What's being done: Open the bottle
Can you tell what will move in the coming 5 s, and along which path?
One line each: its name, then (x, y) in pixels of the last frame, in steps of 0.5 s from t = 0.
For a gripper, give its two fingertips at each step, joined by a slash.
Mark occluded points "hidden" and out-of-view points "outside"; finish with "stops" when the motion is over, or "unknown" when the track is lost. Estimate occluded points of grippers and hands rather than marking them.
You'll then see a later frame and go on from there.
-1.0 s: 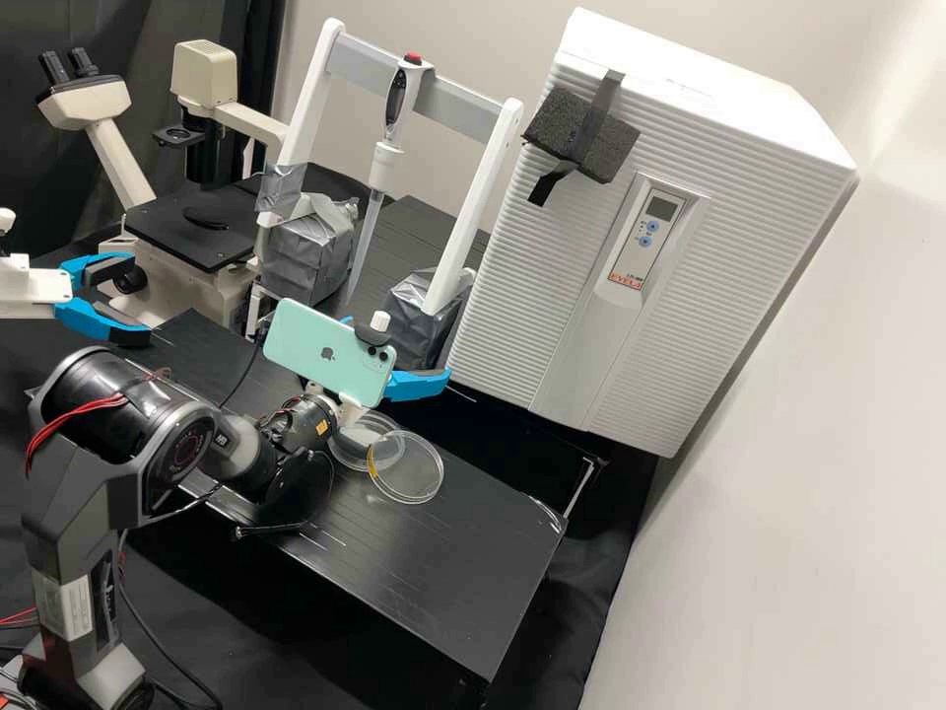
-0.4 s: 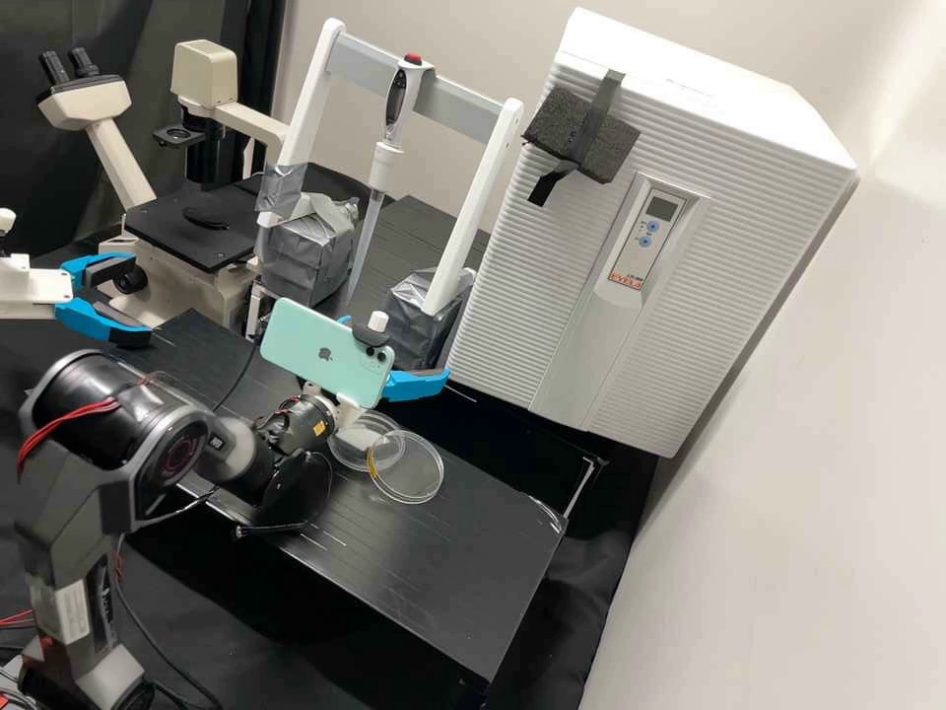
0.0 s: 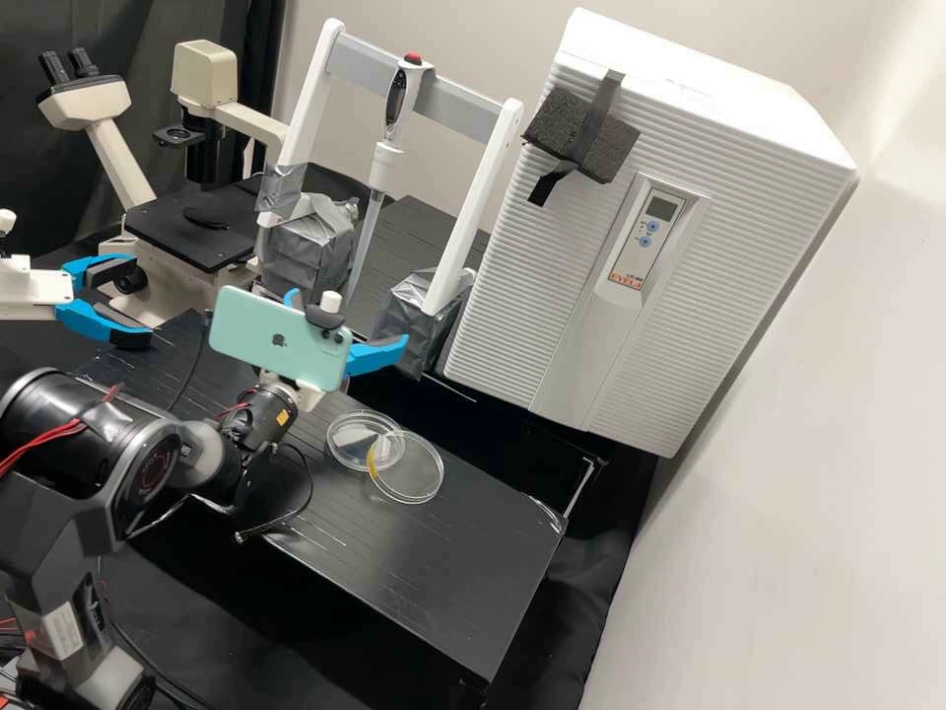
robot's right gripper: (407, 345)/(282, 291) (387, 350)/(265, 317) (343, 327)/(311, 319) (344, 327)/(311, 319) (344, 327)/(311, 319) (344, 327)/(311, 319) (346, 314)/(313, 306) (317, 329)/(281, 323) (284, 357)/(247, 353) (337, 376)/(200, 356) (348, 357)/(211, 333)

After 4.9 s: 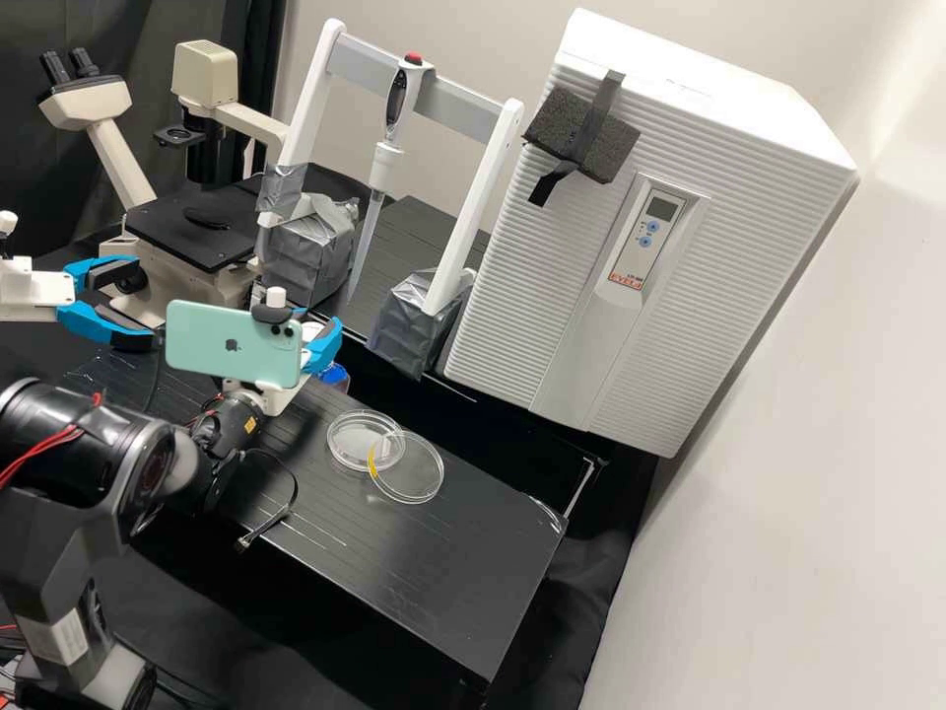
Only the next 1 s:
robot's right gripper: (331, 320)/(296, 312) (288, 356)/(251, 351) (335, 375)/(197, 356)

